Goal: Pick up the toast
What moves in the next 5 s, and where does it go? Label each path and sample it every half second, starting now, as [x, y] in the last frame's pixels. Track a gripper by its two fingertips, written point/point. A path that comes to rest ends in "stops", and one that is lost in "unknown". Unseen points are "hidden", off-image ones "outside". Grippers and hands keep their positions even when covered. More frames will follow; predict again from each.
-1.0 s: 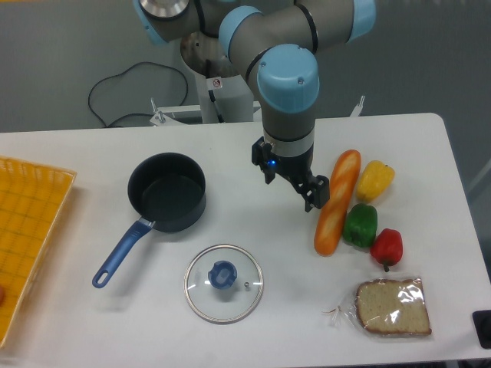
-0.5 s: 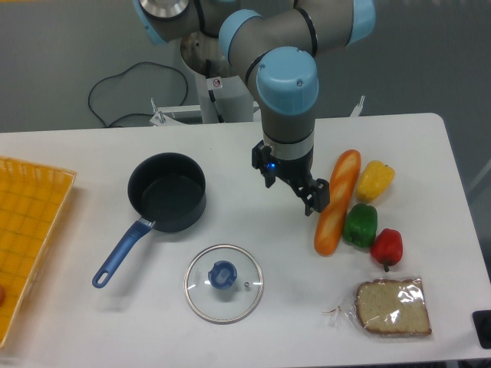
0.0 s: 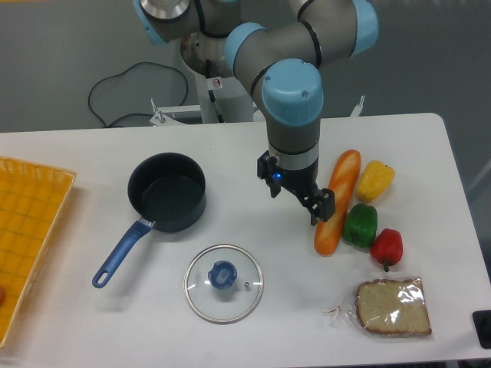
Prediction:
gripper: [314, 220]/[277, 195] [329, 237]/[291, 212] [343, 256]/[304, 231] [352, 279]/[313, 252] [370, 293]/[329, 267] [375, 308]/[335, 282] [373, 315]/[333, 289] [366, 321]/[329, 296] [364, 325]/[327, 300] [359, 327]/[324, 303] [357, 328]/[325, 304]

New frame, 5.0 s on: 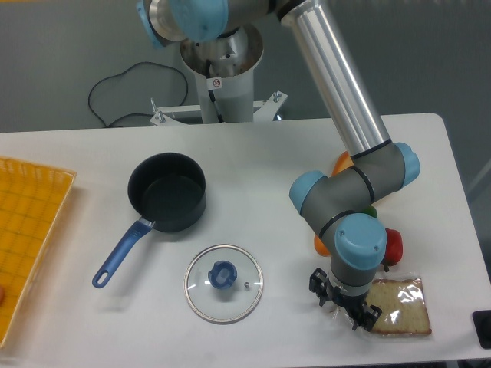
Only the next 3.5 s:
toast slice in clear plastic bag: [392, 307] [392, 307] [392, 307] [393, 307] [390, 306] [376, 299] [354, 290] [344, 282]
gripper: [357, 328]/[325, 304] [353, 328]/[326, 308] [347, 326]/[327, 312] [338, 321]/[335, 319] [333, 319]/[333, 319] [326, 301]/[326, 301] [312, 272]/[312, 272] [308, 260]/[308, 260]

